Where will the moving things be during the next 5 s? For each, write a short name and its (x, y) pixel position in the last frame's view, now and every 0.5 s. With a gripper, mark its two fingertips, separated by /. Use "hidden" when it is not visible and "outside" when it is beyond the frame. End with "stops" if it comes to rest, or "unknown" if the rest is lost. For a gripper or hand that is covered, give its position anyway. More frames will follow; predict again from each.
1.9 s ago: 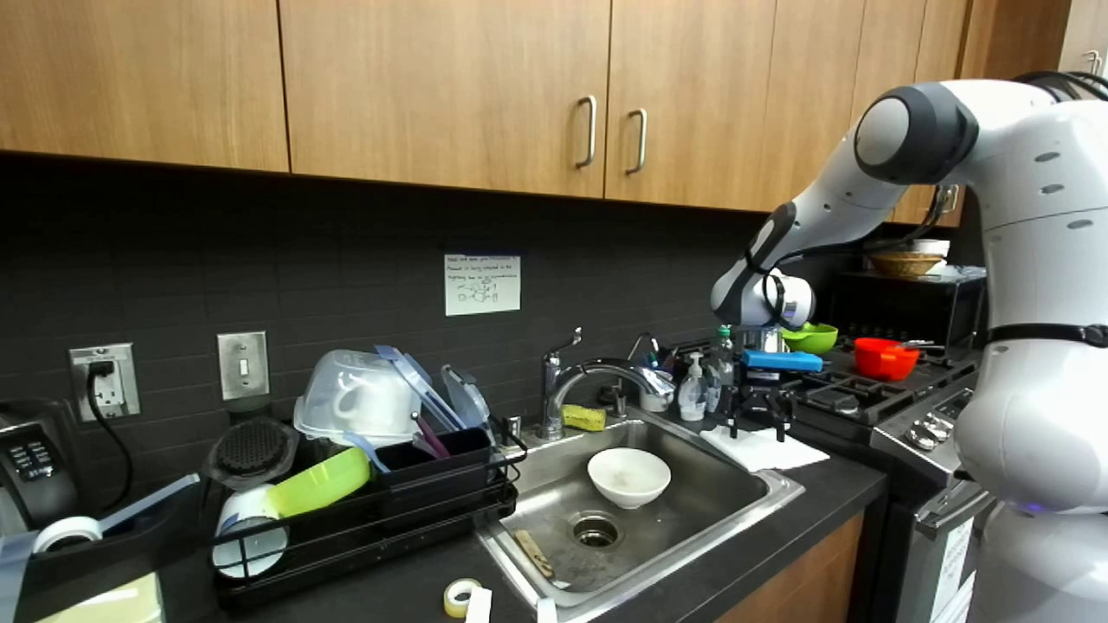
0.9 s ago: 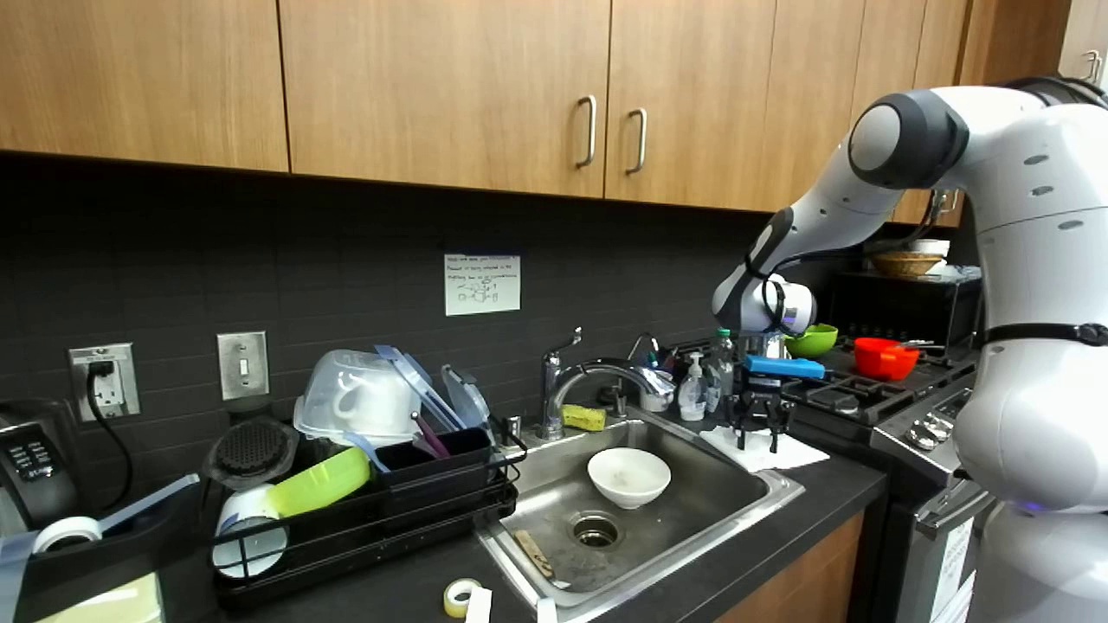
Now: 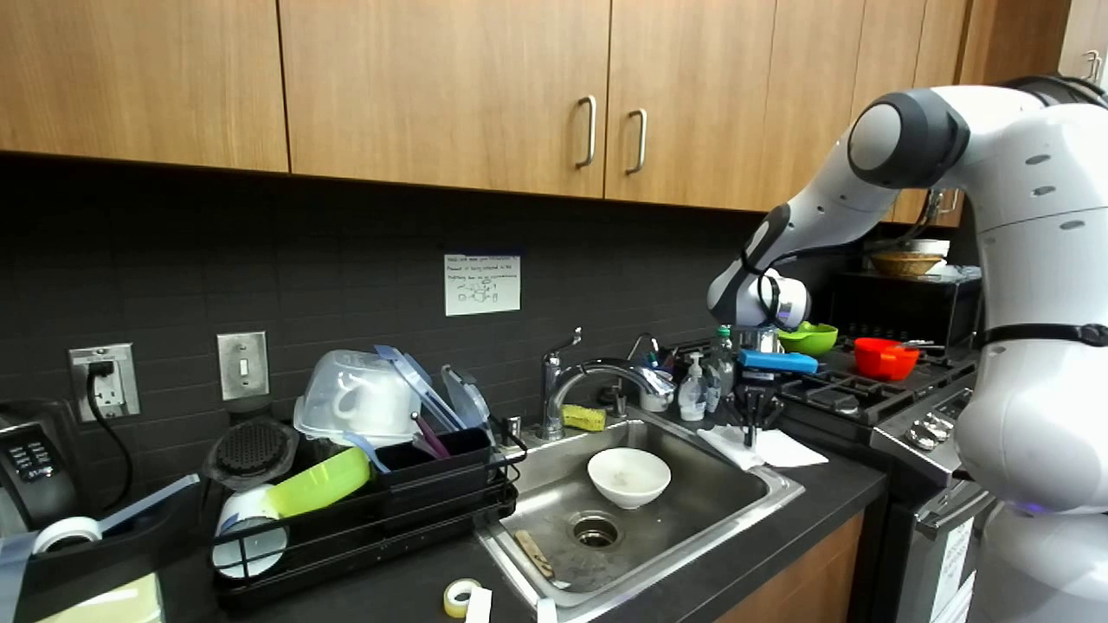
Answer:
white paper towel: (760, 447) (755, 439) (743, 426) (732, 414) (722, 412) (723, 413) (730, 420) (728, 420) (718, 410) (710, 405) (701, 392)
gripper: (752, 445)/(752, 445) (742, 425)/(741, 425) (732, 394)/(731, 394) (721, 367)/(720, 367) (719, 360)/(718, 360) (721, 355)/(721, 355) (737, 369)/(736, 369) (732, 361)/(732, 361) (724, 348)/(723, 348) (723, 340)/(723, 340) (713, 328)/(712, 328)

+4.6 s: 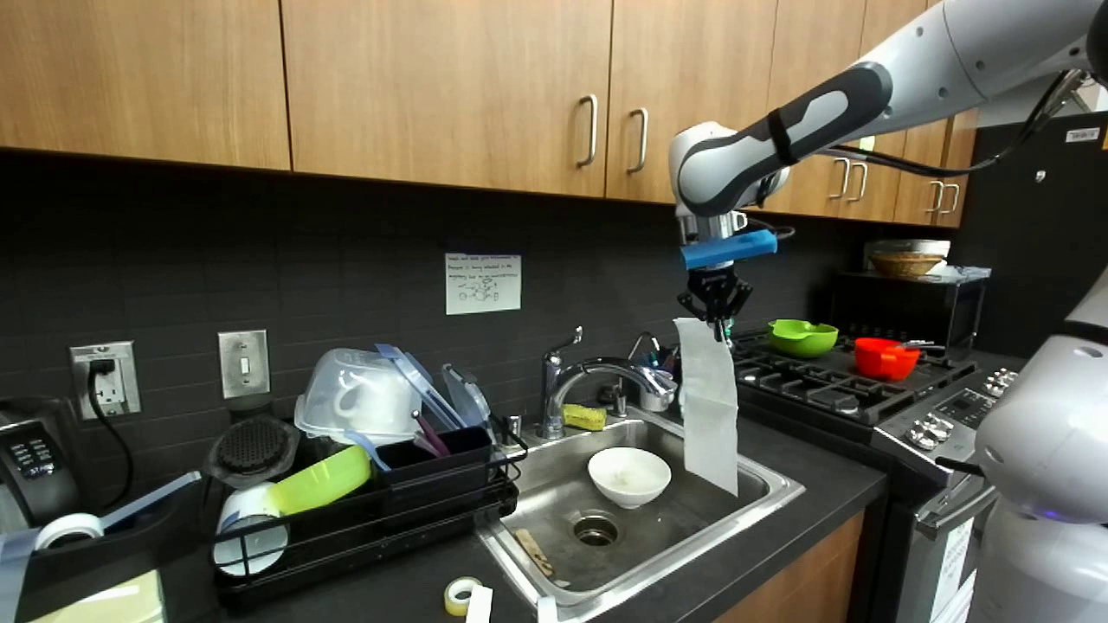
white paper towel: (708, 405) (698, 388) (686, 369) (674, 358) (670, 359) (667, 360) (667, 362) (667, 365) (664, 367) (662, 370) (657, 373)
gripper: (722, 339)/(721, 339) (710, 324)/(710, 324) (700, 306)/(699, 306) (686, 297)/(685, 297) (681, 296)/(680, 297) (672, 298)/(672, 298) (668, 302)/(667, 302) (665, 317)/(664, 317) (653, 333)/(653, 333) (643, 321)/(643, 322) (637, 309)/(636, 310)

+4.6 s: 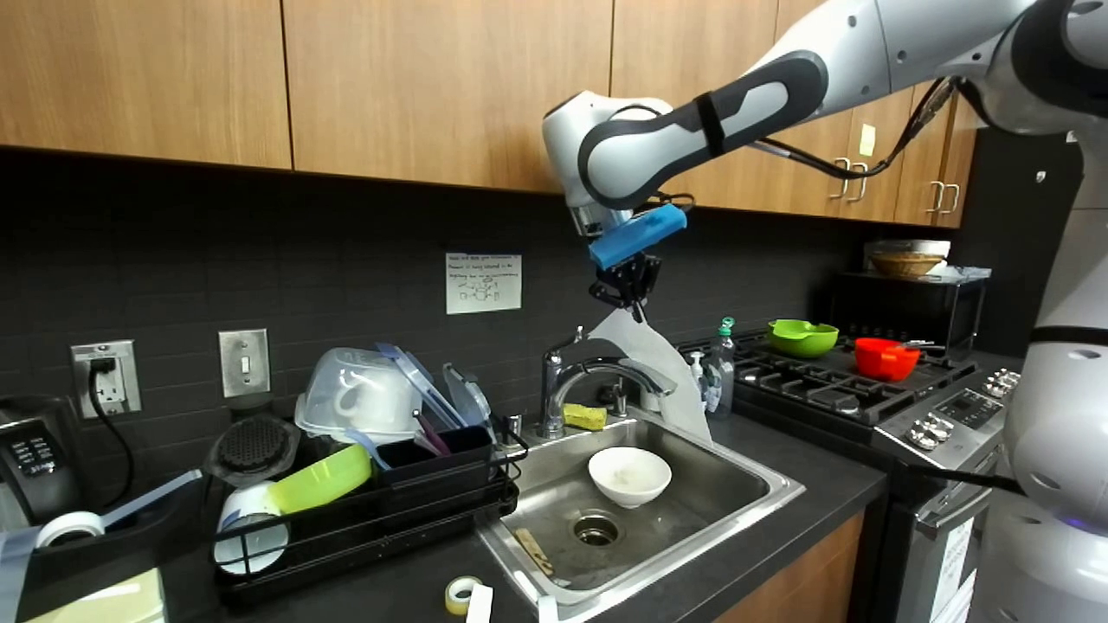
white paper towel: (661, 370) (656, 374) (651, 378) (646, 389) stops
gripper: (641, 318)/(641, 319) (636, 309)/(635, 309) (632, 309)/(631, 309) (638, 306)/(623, 317) (645, 294)/(610, 320) (656, 289)/(615, 316) (675, 302)/(631, 329) (711, 337)/(663, 363) (741, 389)/(689, 408) (739, 415)/(688, 431) (737, 417)/(686, 433)

